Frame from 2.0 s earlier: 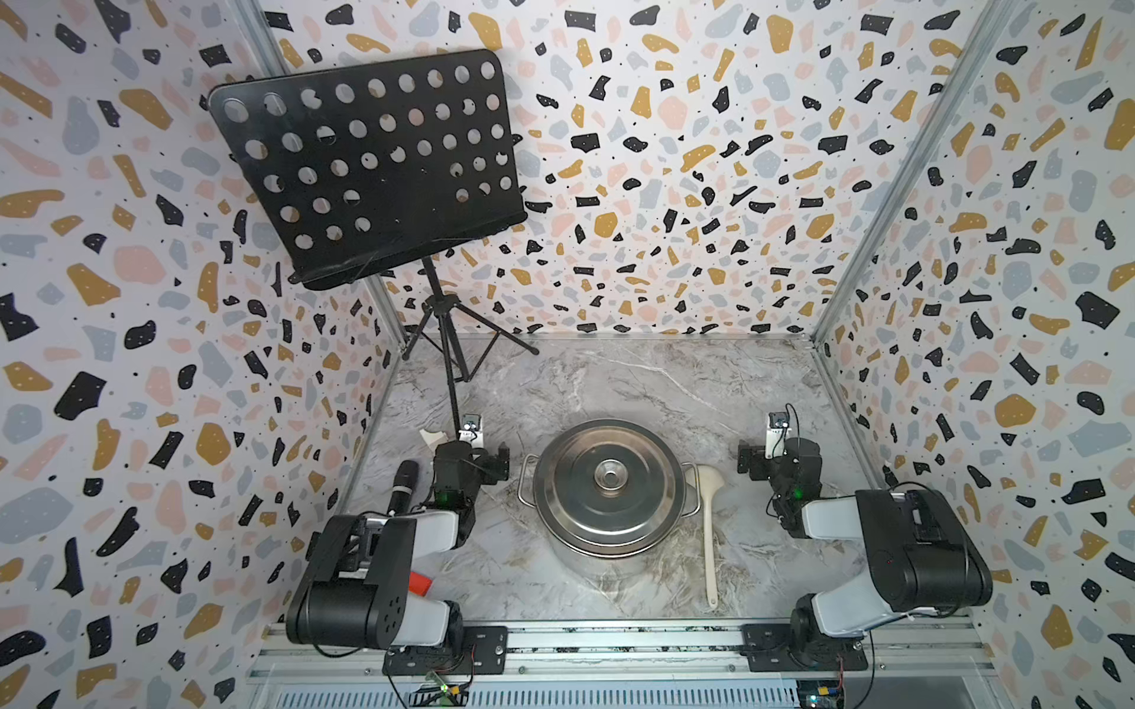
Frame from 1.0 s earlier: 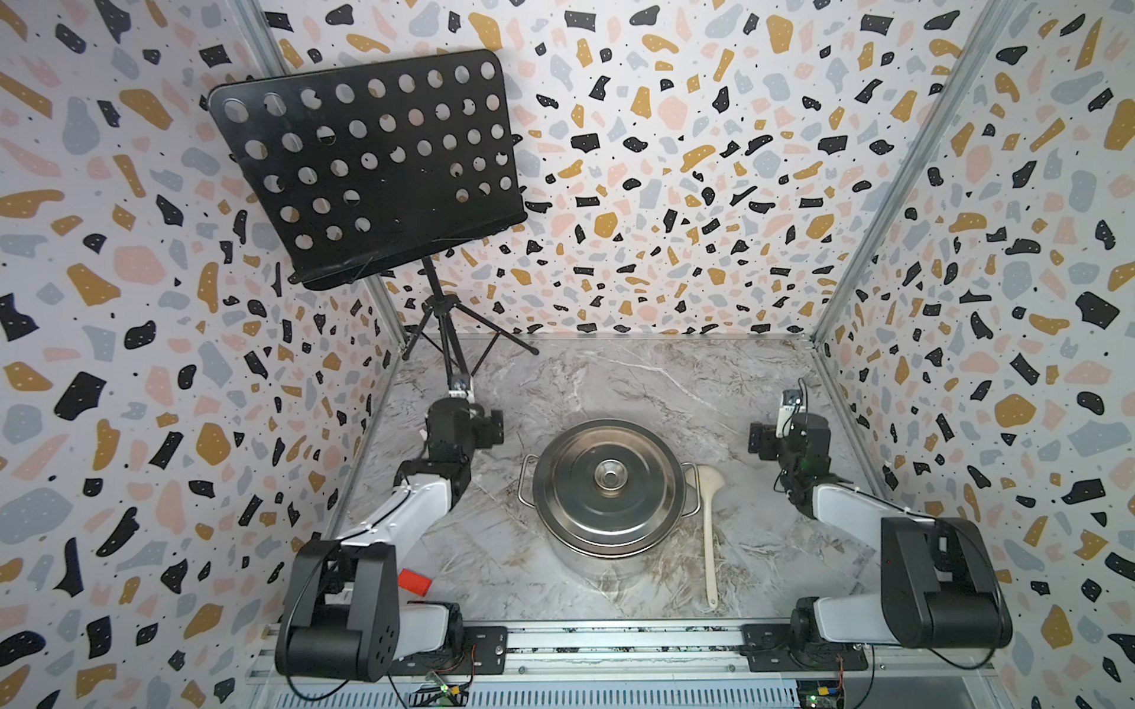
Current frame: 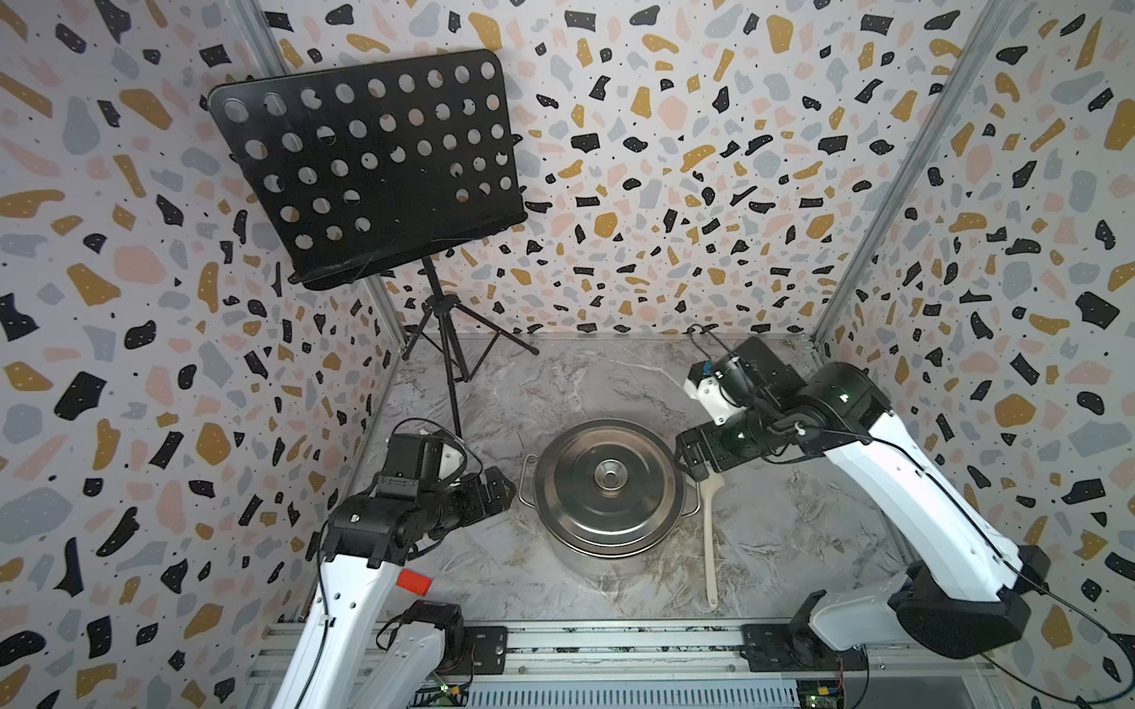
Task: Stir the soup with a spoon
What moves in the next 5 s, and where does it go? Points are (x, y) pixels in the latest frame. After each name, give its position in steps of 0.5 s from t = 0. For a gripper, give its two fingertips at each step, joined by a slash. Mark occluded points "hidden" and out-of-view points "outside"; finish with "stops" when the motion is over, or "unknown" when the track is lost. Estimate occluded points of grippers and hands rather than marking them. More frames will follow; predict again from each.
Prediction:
round steel pot lid: (608, 484) (608, 484) (608, 484) (608, 484) (608, 484) (608, 484) (601, 470) (718, 369) (791, 400) (776, 419) (773, 424)
robot's left gripper: (468, 509)/(514, 490) (470, 529)/(516, 513) (470, 528)/(516, 512) (472, 529)/(518, 514) (472, 528)/(518, 514) (472, 529)/(519, 515) (472, 528)/(518, 515) (469, 528)/(517, 514) stops
robot's right gripper: (676, 464)/(724, 444) (614, 495)/(659, 462) (591, 495)/(634, 462) (593, 490)/(632, 463) (599, 488)/(632, 465) (600, 487)/(626, 469) (595, 469)/(622, 454) (714, 365)/(745, 365) (781, 391)/(809, 398) (766, 411)/(791, 417) (761, 412)/(792, 419)

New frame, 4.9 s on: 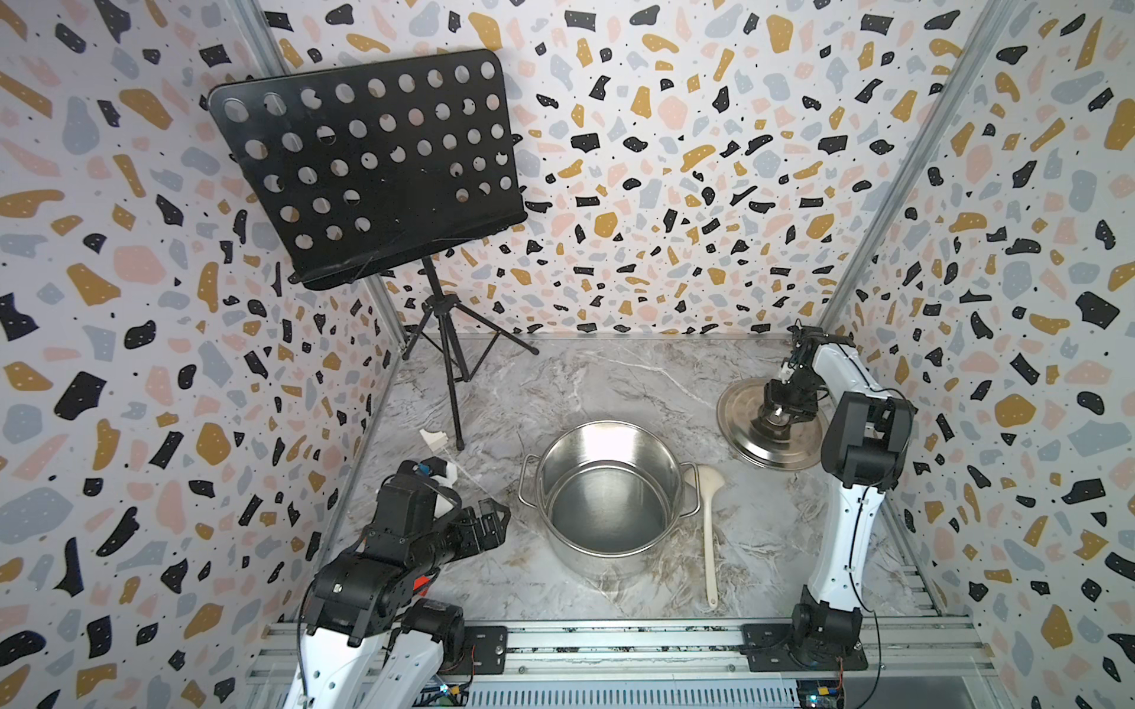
cream long-handled spoon: (709, 521) (709, 521) (709, 521) (709, 521) (708, 518) (719, 498) (750, 454) (704, 445) (681, 441) (675, 451) (669, 461)
robot's left gripper: (462, 527)/(509, 513) (460, 527)/(508, 512) (458, 526)/(506, 512) (458, 526)/(505, 512) (447, 507)/(495, 493) (448, 492)/(491, 482) (470, 444)/(503, 454) (516, 421)/(538, 450) (624, 482)/(627, 518) (668, 501)/(668, 531) (683, 505)/(681, 545)
robot's right gripper: (764, 413)/(790, 420) (765, 397)/(803, 406) (751, 469)/(786, 480) (717, 525)/(740, 532) (699, 518)/(715, 523) (702, 506)/(705, 507) (739, 447)/(743, 447) (688, 436)/(689, 438) (665, 435)/(667, 437) (649, 453)/(651, 456) (650, 457)/(651, 460)

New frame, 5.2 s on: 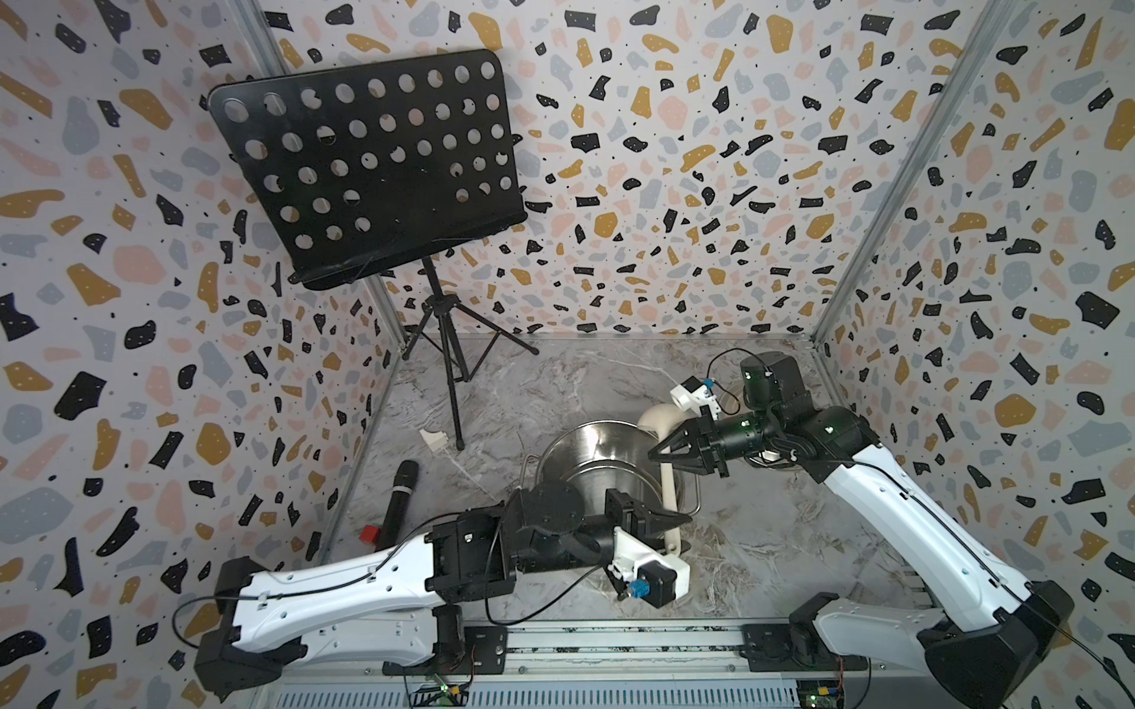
cream long-handled spoon: (667, 464) hidden hidden hidden (640, 484) (620, 501) (585, 528) (600, 499) (616, 482) (637, 519) (582, 525)
robot's left gripper: (688, 519)/(687, 543) (671, 499)/(672, 505) (604, 475)/(607, 479) (597, 439)/(600, 442) (660, 420)/(663, 423) (670, 470)/(673, 474) (615, 493)/(617, 497) (596, 440)/(599, 443) (652, 422)/(655, 425) (669, 469)/(671, 473) (602, 479)/(604, 482)
robot's right gripper: (650, 457)/(651, 460) (651, 455)/(666, 476) (697, 498)/(727, 509) (720, 521)/(756, 522) (738, 525)/(777, 522) (746, 525)/(787, 522) stops

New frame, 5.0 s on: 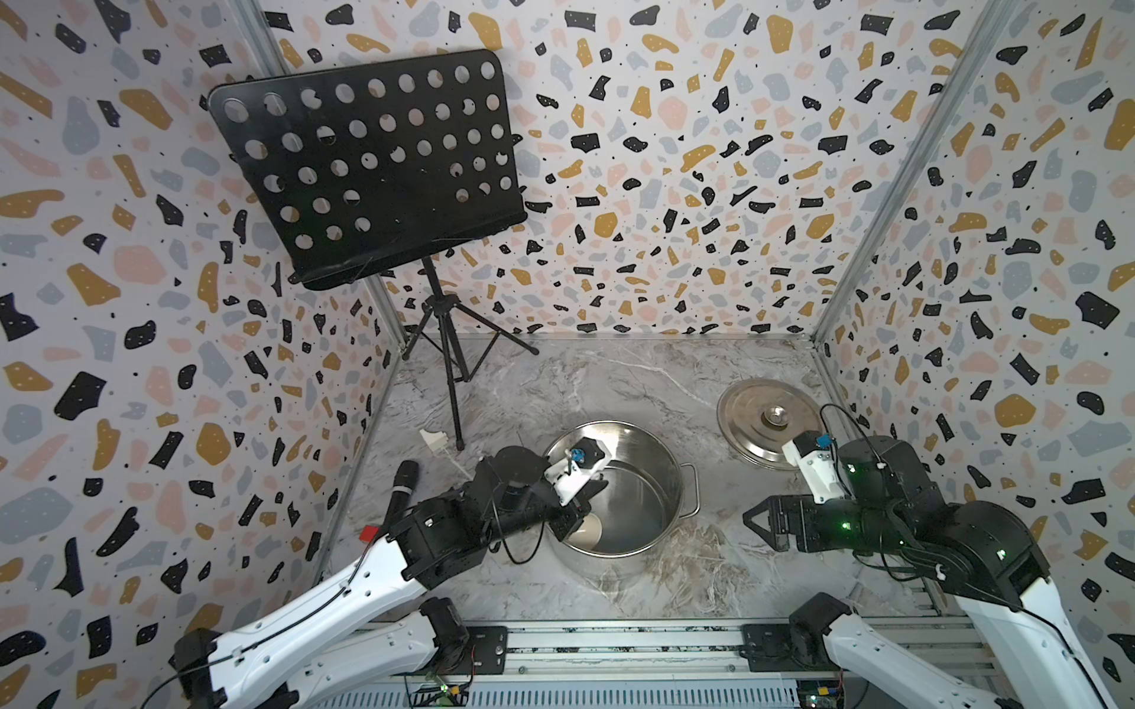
cream long-handled spoon: (582, 525) (606, 495) (637, 482) (615, 500) (575, 509) (589, 494) (628, 482) hidden (596, 513) (606, 476) (634, 495)
robot's left gripper: (602, 479)/(604, 482) (602, 421)/(605, 424) (672, 427)/(675, 430) (670, 483)/(672, 487) (590, 466)/(593, 469) (607, 417)/(610, 419) (680, 443)/(683, 446) (653, 493)/(655, 497) (588, 463)/(591, 466) (619, 415)/(623, 418) (686, 444)/(688, 447)

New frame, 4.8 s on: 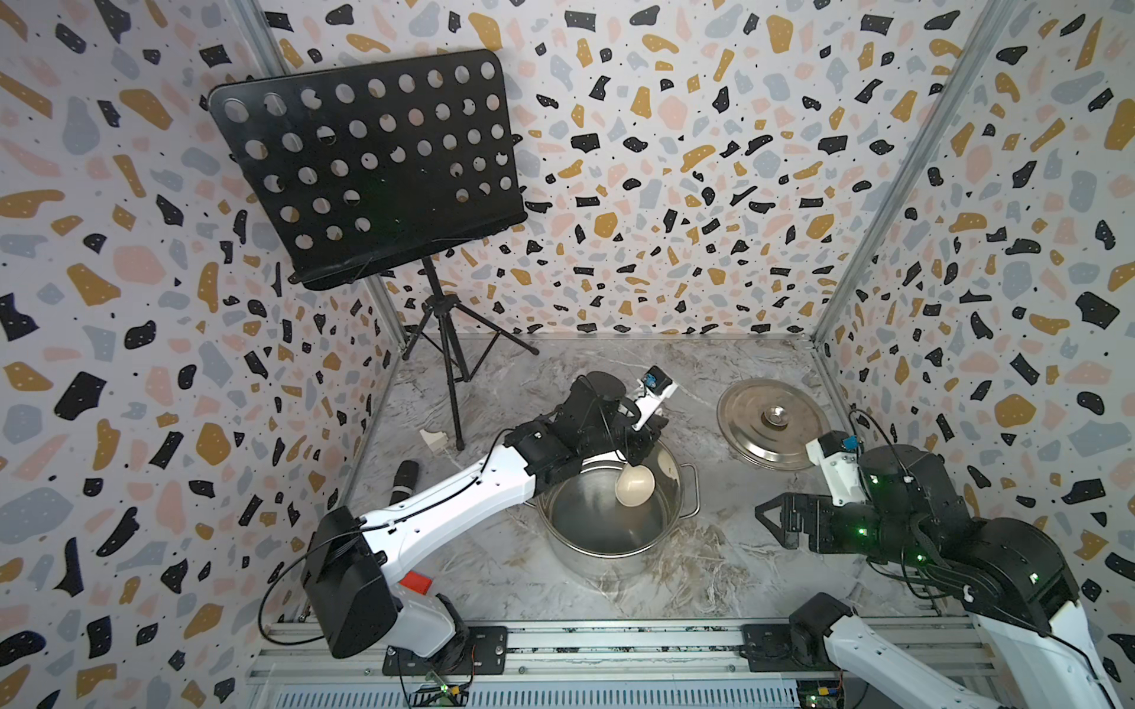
cream long-handled spoon: (635, 477) (631, 521) (576, 523) (589, 485) (623, 478) (629, 512) (590, 520) (582, 484) (622, 475) (635, 514) (596, 529)
robot's left gripper: (664, 420)/(667, 423) (666, 470)/(669, 474) (597, 470)/(599, 474) (601, 424)/(603, 426) (651, 415)/(654, 418) (682, 463)/(684, 467) (614, 487)/(616, 491) (601, 431)/(604, 434) (657, 404)/(660, 407) (679, 472)/(681, 476) (613, 482)/(616, 486)

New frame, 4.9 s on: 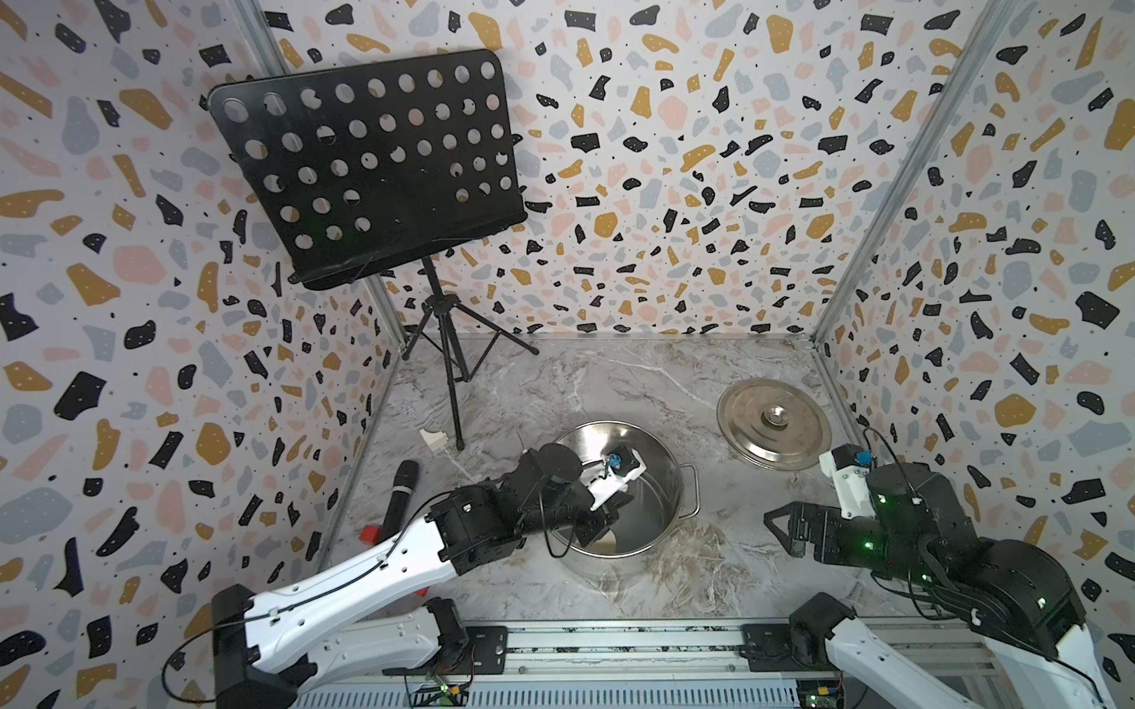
cream long-handled spoon: (601, 535) (573, 501) (614, 482) (620, 515) (584, 527) (575, 493) (618, 491) (610, 528) (570, 525) (585, 493) (628, 496)
robot's left gripper: (628, 493)/(630, 497) (590, 444)/(593, 447) (643, 415)/(645, 417) (682, 487)/(685, 491) (608, 491)/(610, 495) (583, 442)/(586, 444) (646, 423)/(649, 425) (646, 491)/(649, 495) (586, 473)/(589, 476) (600, 421)/(603, 423) (668, 443)/(670, 446)

